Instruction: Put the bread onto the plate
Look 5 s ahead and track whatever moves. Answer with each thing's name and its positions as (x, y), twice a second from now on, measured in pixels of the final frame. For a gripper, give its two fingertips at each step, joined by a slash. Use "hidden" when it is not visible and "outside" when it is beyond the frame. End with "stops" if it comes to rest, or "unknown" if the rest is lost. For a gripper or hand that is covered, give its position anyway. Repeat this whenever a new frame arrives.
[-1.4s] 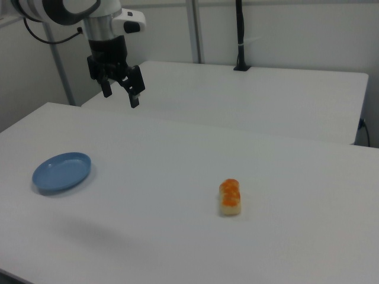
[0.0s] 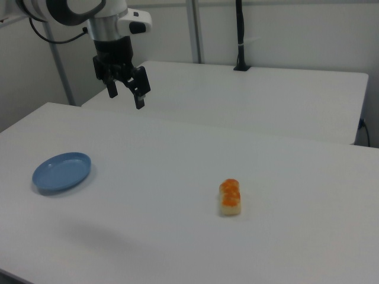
orange-topped bread: (230, 197) (230, 197) (230, 197) (230, 197) (230, 197) (217, 184) (198, 166) (174, 149) (105, 140) (66, 144) (64, 159)
gripper: (140, 107)/(115, 98) (140, 107)/(115, 98) (172, 116)/(140, 114) (221, 143)/(187, 143) (246, 179)/(215, 178) (244, 194)/(215, 192) (237, 201)/(224, 200) (180, 152)/(174, 151) (102, 136)/(97, 134) (61, 148)/(57, 147) (69, 163)/(65, 161)

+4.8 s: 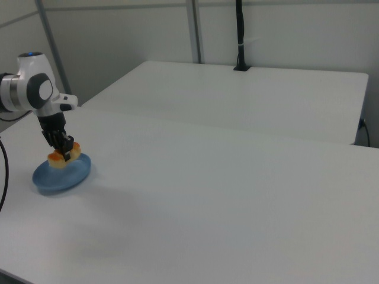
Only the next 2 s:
orange-topped bread: (64, 156) (63, 165) (64, 167) stops
gripper: (66, 159)/(62, 158) (67, 170)/(63, 168) (71, 170)/(58, 164) (84, 141)/(71, 134) (133, 109)/(115, 101)

